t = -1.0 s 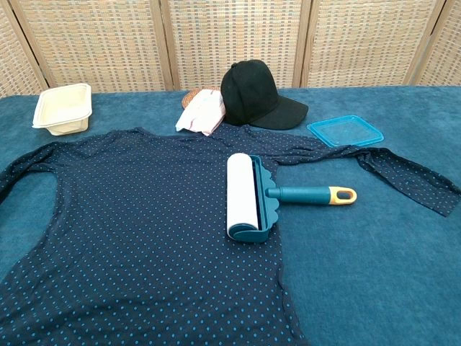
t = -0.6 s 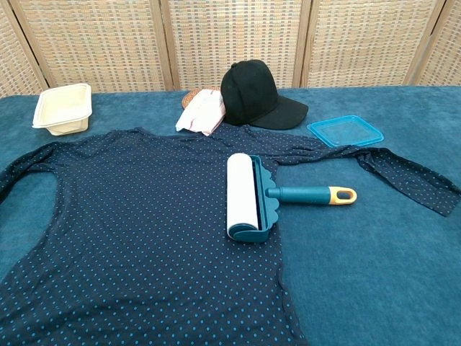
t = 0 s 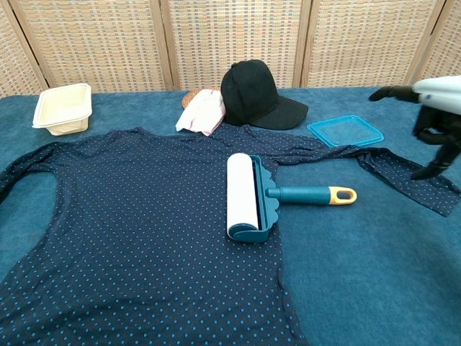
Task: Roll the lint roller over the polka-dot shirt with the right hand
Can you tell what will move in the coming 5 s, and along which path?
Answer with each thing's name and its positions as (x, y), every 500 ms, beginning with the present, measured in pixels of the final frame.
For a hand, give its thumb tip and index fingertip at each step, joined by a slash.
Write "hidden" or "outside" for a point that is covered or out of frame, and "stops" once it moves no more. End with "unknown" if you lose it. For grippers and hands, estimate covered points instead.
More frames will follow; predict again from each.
teal lint roller with white roll: (271, 197) (271, 197) (271, 197) (271, 197) (270, 198) (259, 185) (225, 164) hidden (213, 204) (267, 181) (260, 184)
right robot hand: (413, 177)/(370, 99) (328, 196)/(308, 160) (315, 206)/(297, 180) (302, 209)/(291, 186) (292, 210)/(280, 190) (282, 195)/(271, 175) (251, 165)/(238, 146) (193, 213)/(183, 195) (232, 190)/(221, 173) (282, 168)/(270, 152) (276, 171)/(263, 156)

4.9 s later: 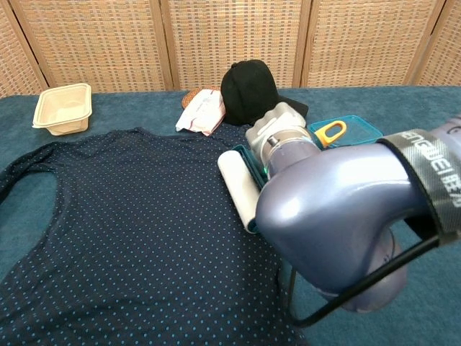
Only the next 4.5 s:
teal lint roller with white roll: (272, 177) (212, 210) (230, 198) (270, 177) (225, 201) (202, 221) (257, 191) (272, 195) stops
right robot hand: (287, 164)/(275, 149) (230, 196)/(217, 182) (247, 184)/(233, 171) (285, 162)/(272, 149) (242, 186)/(227, 173) (219, 206)/(204, 193) (275, 175)/(255, 156) (310, 175)/(260, 119) (348, 154)/(298, 76) outside

